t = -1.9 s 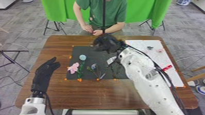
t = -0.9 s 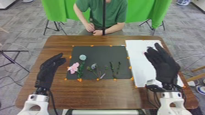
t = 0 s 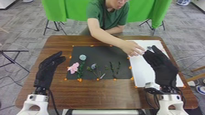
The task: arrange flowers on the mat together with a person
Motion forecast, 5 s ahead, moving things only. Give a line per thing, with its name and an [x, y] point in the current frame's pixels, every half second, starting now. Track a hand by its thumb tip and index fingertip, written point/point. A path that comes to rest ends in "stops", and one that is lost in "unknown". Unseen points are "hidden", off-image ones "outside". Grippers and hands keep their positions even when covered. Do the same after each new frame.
pale pink flower: [145, 52] [142, 51] [119, 51] [102, 66] stops
right robot hand: [143, 56]/[147, 50] [143, 55]/[147, 50] [143, 55]/[147, 51] [143, 55]/[147, 50] [147, 55]/[150, 47] [150, 55]/[152, 44] [149, 49]/[153, 43] [156, 49]/[154, 46] [160, 52]/[154, 50] [161, 53]/[159, 52] [159, 52]/[157, 50]
human hand on the left: [141, 52]/[145, 50] [140, 52]/[143, 50] [118, 50]/[121, 50] [99, 62]/[104, 64] [96, 45]/[98, 47] [92, 28]/[93, 31] stops

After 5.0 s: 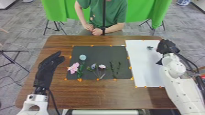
pink flower: [159, 50] [142, 53] [125, 56] [114, 60] stops
dark blue flower: [150, 48] [150, 48] [150, 48] [150, 48] [150, 48] [150, 48] [150, 48] [149, 49] [148, 49] [141, 54] [125, 66]
left robot hand: [65, 58]/[61, 51] [65, 58]/[61, 51] [65, 58]/[61, 52] [66, 58]/[62, 52] [66, 59]/[62, 51] [66, 59]/[63, 52] [67, 59]/[64, 52] [68, 58]/[64, 52] stops
right robot hand: [159, 52]/[157, 50] [142, 55]/[141, 53] [126, 58]/[124, 56] [115, 61]/[113, 58] [116, 61]/[114, 57] [125, 53]/[125, 47] [149, 41]/[148, 28] [145, 49]/[146, 40] [141, 58]/[144, 51] [139, 62]/[142, 58] [138, 62]/[143, 57]
human hand on the left: [92, 28]/[93, 31] [92, 28]/[93, 31] [92, 28]/[93, 31] [92, 28]/[93, 31] [92, 28]/[93, 31] [92, 27]/[93, 31] [97, 28]/[98, 31] [116, 37]/[118, 38] [135, 45]/[138, 46] [140, 54]/[143, 54] [123, 62]/[125, 63]

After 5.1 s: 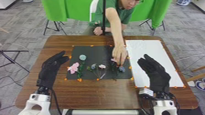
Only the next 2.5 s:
left robot hand: [69, 58]/[64, 51] [69, 57]/[65, 50] [68, 58]/[64, 51] [66, 58]/[62, 51] [64, 57]/[60, 51] [65, 58]/[60, 51]
human hand on the left: [119, 64]/[122, 65] [122, 11]/[123, 13] [95, 23]/[96, 27] stops
human hand on the right: [95, 29]/[94, 32] [96, 32]/[95, 34] [97, 33]/[95, 35] stops

